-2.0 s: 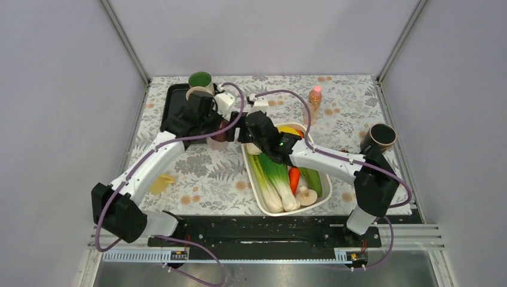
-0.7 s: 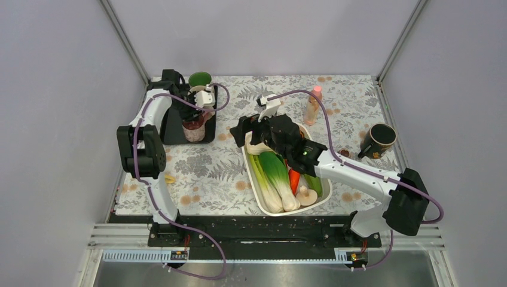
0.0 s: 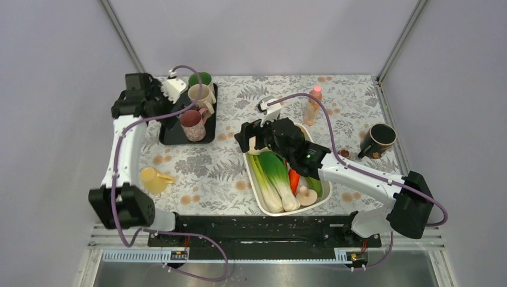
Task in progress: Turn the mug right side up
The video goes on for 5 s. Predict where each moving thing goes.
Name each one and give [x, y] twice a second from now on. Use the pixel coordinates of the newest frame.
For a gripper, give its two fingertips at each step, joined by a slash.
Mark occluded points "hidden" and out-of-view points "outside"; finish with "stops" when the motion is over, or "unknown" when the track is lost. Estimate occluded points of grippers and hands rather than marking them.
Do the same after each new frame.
yellow mug: [155, 182] [155, 182] [155, 182] [155, 182] [162, 167] [174, 144] [193, 140] [210, 135] [232, 141] hidden hidden
robot's left gripper: [160, 105]/[178, 120] [164, 160]/[173, 181] [161, 170]/[162, 181] [161, 164]/[162, 174] [163, 170]/[163, 173] [183, 131]/[185, 133] [212, 117]/[214, 118] [218, 116]/[220, 118] [205, 107]/[222, 124] [224, 121]/[238, 140] [228, 123]/[230, 126]
robot's right gripper: [235, 135]/[256, 125] [243, 145]/[264, 134] [244, 145]/[264, 134] [245, 144]/[265, 133] [248, 143]/[270, 132] [241, 152]/[260, 139] [213, 150]/[225, 138] [214, 145]/[214, 144] [233, 153]/[233, 151] [235, 145]/[235, 144] [232, 149]/[231, 143]

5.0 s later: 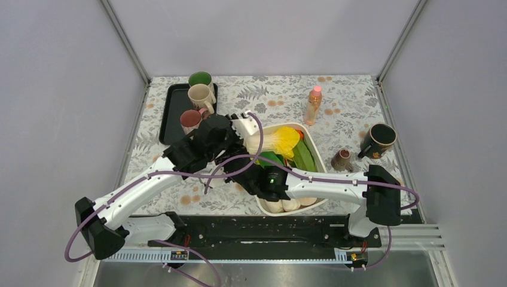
yellow mug: hidden [219, 131] [212, 128] [185, 99] [175, 91] stops
robot's left gripper: [227, 122]/[230, 126] [210, 117]/[212, 119] [204, 114]/[206, 116] [155, 70]/[158, 70] [168, 92]/[170, 92] [169, 95]/[171, 95] [160, 86]/[174, 88] [151, 75]/[174, 77] [169, 100]/[189, 104] [173, 98]/[192, 102] [174, 96]/[192, 100]
robot's right gripper: [232, 149]/[231, 142] [233, 153]/[233, 133] [236, 155]/[239, 133] [242, 155]/[251, 132] [245, 155]/[256, 132] [247, 158]/[258, 135] [254, 139]/[272, 120] [358, 116]/[383, 124] [362, 138]/[378, 151] [362, 144]/[374, 153] [364, 150]/[367, 152]

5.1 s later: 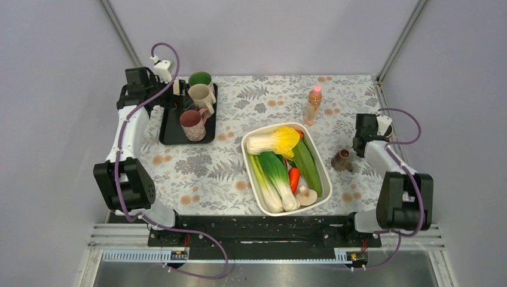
black skull mug with red interior: [377, 136] [362, 78] [278, 65] [256, 65] [237, 65] [176, 99] [173, 113] [174, 113] [175, 109] stops
robot's left gripper: [174, 97]/[193, 101] [186, 86]/[203, 95] [227, 75]/[232, 92] [243, 73]/[243, 79] [233, 71]/[234, 72] [184, 97]/[186, 98] [175, 114]/[177, 115] [184, 111]/[185, 112] [184, 108]/[189, 110] [171, 91]/[189, 100] [176, 103]/[193, 113]
robot's right gripper: [364, 149]/[367, 151] [347, 97]/[350, 99] [271, 90]/[274, 89] [246, 91]/[248, 90] [236, 92]/[247, 86] [252, 127]/[271, 119] [265, 130]/[287, 121] [307, 122]/[333, 122] [337, 137]/[361, 143] [337, 140]/[360, 137] [334, 159]/[355, 151]

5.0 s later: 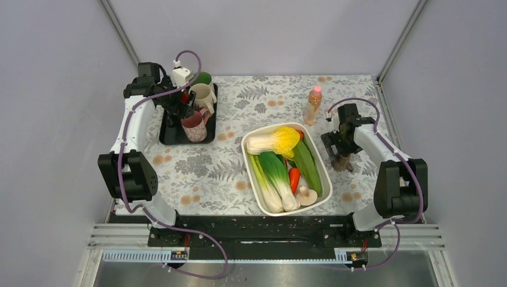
small brown mug: [341, 160] [340, 161] [334, 140] [312, 113] [271, 106] [255, 106] [225, 112] [174, 127] stops
robot's left gripper: [177, 103]/[193, 113] [177, 102]/[194, 113] [180, 101]/[197, 112] [222, 96]/[230, 112] [248, 106]/[250, 122] [255, 116]/[255, 116] [211, 102]/[212, 103] [176, 128]/[177, 128] [180, 131]/[180, 132] [176, 126]/[184, 129] [162, 119]/[183, 123]
robot's right gripper: [334, 160]/[354, 152] [335, 163]/[348, 158] [338, 154]/[353, 150] [308, 117]/[321, 111] [265, 116]/[271, 108] [253, 119]/[256, 108] [259, 120]/[273, 106] [269, 132]/[287, 121] [276, 137]/[295, 125] [279, 139]/[298, 127] [328, 132]/[352, 135]

